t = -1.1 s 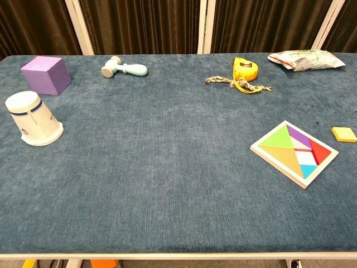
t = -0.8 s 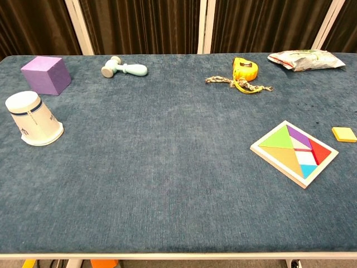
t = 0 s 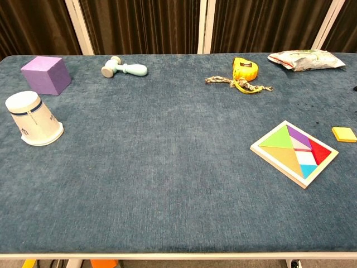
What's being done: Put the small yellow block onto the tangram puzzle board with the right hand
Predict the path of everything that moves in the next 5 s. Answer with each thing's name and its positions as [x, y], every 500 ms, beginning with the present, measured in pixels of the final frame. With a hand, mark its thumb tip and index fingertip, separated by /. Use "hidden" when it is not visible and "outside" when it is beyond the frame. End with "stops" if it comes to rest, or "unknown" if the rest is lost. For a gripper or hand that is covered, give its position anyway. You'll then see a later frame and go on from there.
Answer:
small yellow square block: [344, 135] [344, 135] [344, 135] [341, 131] [332, 122] [324, 143] [316, 147] [308, 152] [311, 157] [310, 156] [308, 156]
right five-fingered robot hand: outside [354, 144]/[331, 107] [349, 144]/[334, 126] [346, 140]/[331, 123] [340, 131]/[322, 114] [333, 152]/[312, 137] [324, 156]/[305, 139] [315, 162]/[299, 143] [317, 167]/[302, 148] [315, 166]/[300, 147] [315, 162]/[299, 140]

